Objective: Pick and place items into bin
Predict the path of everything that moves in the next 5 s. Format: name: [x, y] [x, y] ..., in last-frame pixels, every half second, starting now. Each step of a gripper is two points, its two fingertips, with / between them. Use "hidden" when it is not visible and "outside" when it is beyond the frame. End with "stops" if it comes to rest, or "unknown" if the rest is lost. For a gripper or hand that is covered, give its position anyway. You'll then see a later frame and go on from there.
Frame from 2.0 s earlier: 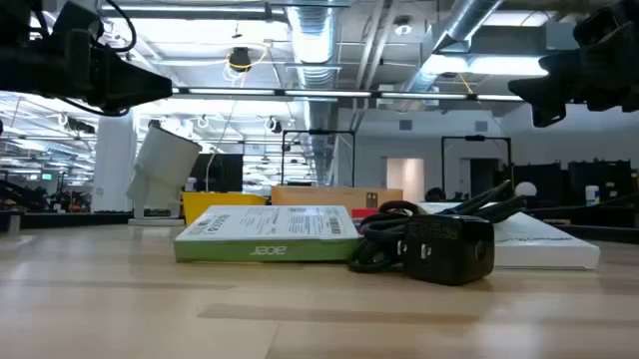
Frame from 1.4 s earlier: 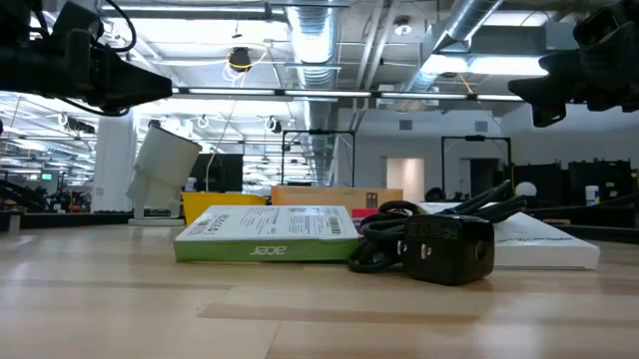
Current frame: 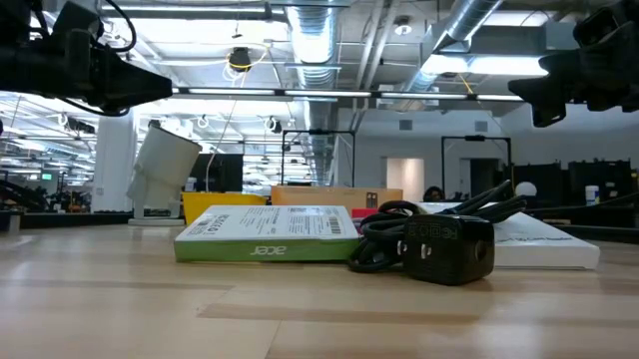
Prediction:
robot's right gripper: [538, 68]/[510, 87] [538, 68]/[510, 87] [538, 68]/[510, 87] [538, 68]/[510, 88] [537, 49]/[509, 72] outside/[516, 22] outside/[511, 19] outside outside/[507, 20] [478, 10]/[475, 45] [492, 62]/[490, 99]

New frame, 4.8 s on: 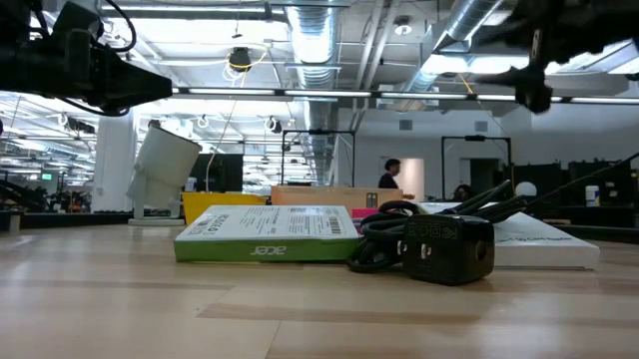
robot's right gripper: [475, 50]/[475, 83] [514, 75]/[506, 115] [516, 145]/[513, 179] [516, 168]/[510, 199] [520, 176]/[513, 206] [509, 171]/[502, 201] [508, 167]/[500, 198] [504, 184]/[498, 213] [501, 184]/[495, 217] stops

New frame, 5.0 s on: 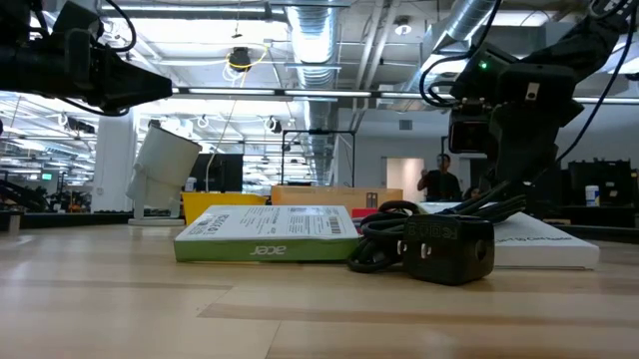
white card reader box: [498, 231] [498, 231] [498, 231] [498, 231] [498, 231] [499, 231] [500, 230] [498, 227] [492, 222] [486, 211] [476, 186]
robot's right gripper: [499, 183]/[492, 216] [500, 185]/[493, 217] [496, 184]/[489, 216] [497, 202]/[492, 241] [492, 202]/[489, 240] [491, 213]/[490, 231] [492, 214]/[491, 229] [485, 204]/[485, 221] [484, 201]/[484, 212] [476, 196]/[477, 207] [473, 162]/[473, 172]

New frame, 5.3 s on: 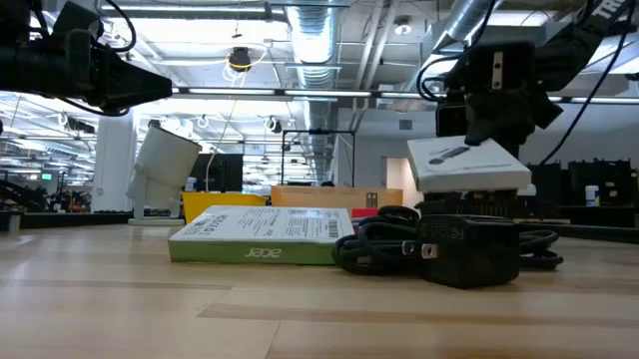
white card reader box: [467, 166] [438, 120] [392, 79] [406, 96] [452, 126] [464, 134] [466, 148] [467, 178] [468, 178] [470, 177] [474, 177]
robot's right gripper: [467, 145]/[467, 155] [449, 106]/[448, 115] [405, 63]/[405, 71] [423, 90]/[426, 95] [468, 116]/[470, 119] [474, 117]/[474, 120] [474, 133]/[472, 135] [472, 160]/[471, 163] stops

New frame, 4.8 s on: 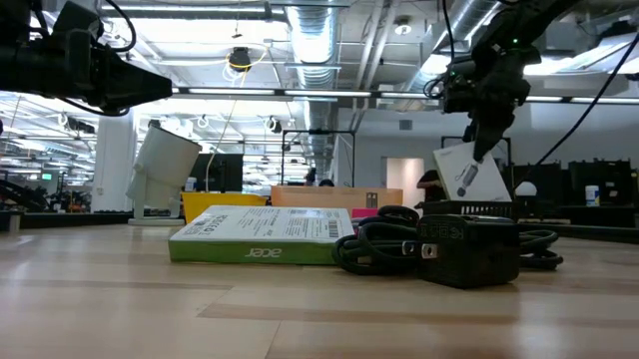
white card reader box: [472, 177] [477, 177] [475, 176] [474, 189] [474, 202] hidden hidden hidden hidden hidden hidden
robot's left gripper: [171, 93]/[171, 86] [171, 93]/[171, 86] [171, 93]/[171, 86] [171, 93]/[171, 86] [171, 93]/[171, 86] [171, 93]/[171, 86] [171, 93]/[171, 86] [171, 93]/[171, 86] [171, 93]/[171, 86] [170, 95]/[172, 93] [172, 77]/[169, 54]
robot's right gripper: [475, 158]/[473, 162] [475, 158]/[473, 162] [472, 155]/[470, 160] [469, 155]/[467, 159] [468, 152]/[465, 161] [456, 151]/[452, 159] [435, 143]/[433, 152] [407, 115]/[400, 126] [403, 111]/[399, 124] [389, 97]/[387, 111] [378, 89]/[377, 102]

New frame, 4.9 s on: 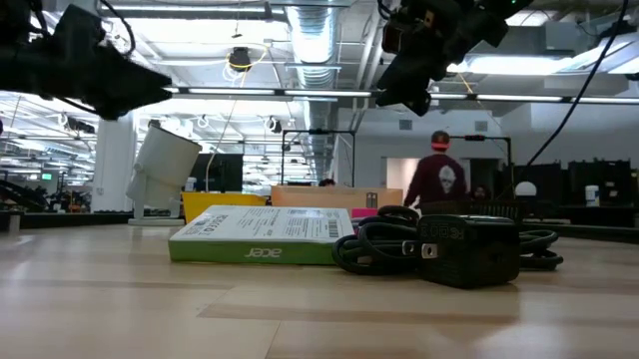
robot's left gripper: [171, 95]/[171, 82] [160, 37]/[154, 7] [167, 29]/outside [225, 13]/outside [216, 57]/[225, 23] [201, 96]/[213, 60] [204, 141]/[203, 108] [206, 189]/[198, 162] [221, 192]/[210, 170] [225, 191]/[214, 169] [219, 202]/[211, 174]
robot's right gripper: [378, 88]/[377, 102] [379, 96]/[377, 108] [383, 114]/[384, 121] [393, 124]/[395, 131] [395, 125]/[396, 132] [394, 122]/[394, 130] [402, 124]/[402, 133] stops

